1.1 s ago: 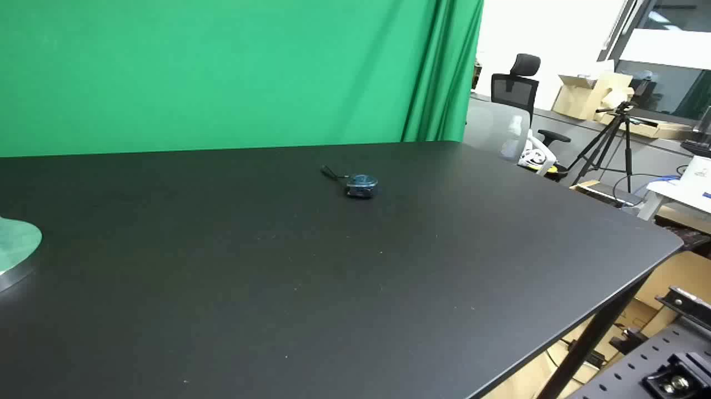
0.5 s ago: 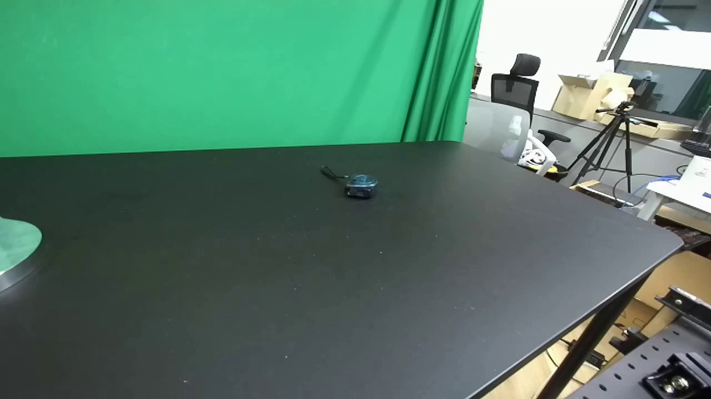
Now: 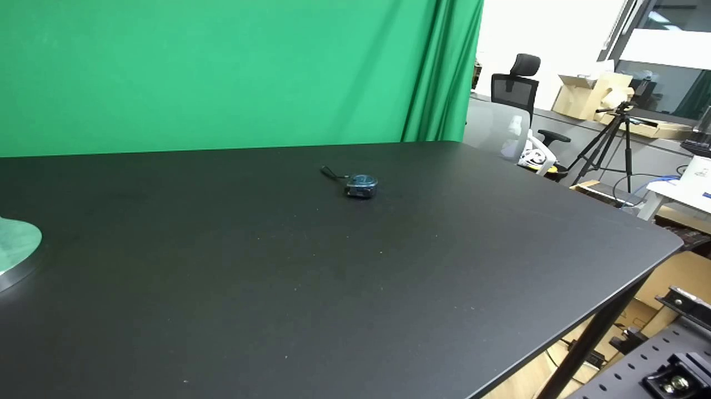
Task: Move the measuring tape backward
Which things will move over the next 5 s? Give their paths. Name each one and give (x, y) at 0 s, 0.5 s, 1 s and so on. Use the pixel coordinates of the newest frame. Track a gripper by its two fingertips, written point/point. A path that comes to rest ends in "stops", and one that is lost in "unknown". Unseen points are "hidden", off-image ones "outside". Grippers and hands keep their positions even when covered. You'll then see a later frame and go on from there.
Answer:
black two-finger gripper: outside outside (469, 27)/(522, 42) (411, 83)/(462, 94) (373, 115)/(423, 125) (365, 125)/(414, 134) (364, 143)/(411, 151) (355, 160)/(400, 165) (346, 168)/(390, 173) (340, 177)/(384, 180) (344, 182)/(383, 184)

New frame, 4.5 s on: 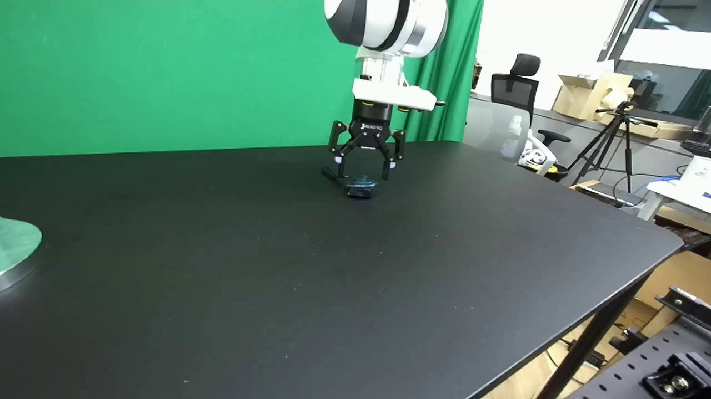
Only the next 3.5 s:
blue measuring tape: (361, 186) (363, 186) (364, 186) (375, 177) (380, 167) (391, 198) (402, 226) (408, 234)
black two-finger gripper: (340, 176)/(384, 180) (344, 181)/(383, 184) (348, 186)/(382, 188) (357, 181)/(394, 179) (360, 172)/(401, 170) (370, 201)/(414, 203) (379, 226)/(426, 231) (380, 219)/(434, 225)

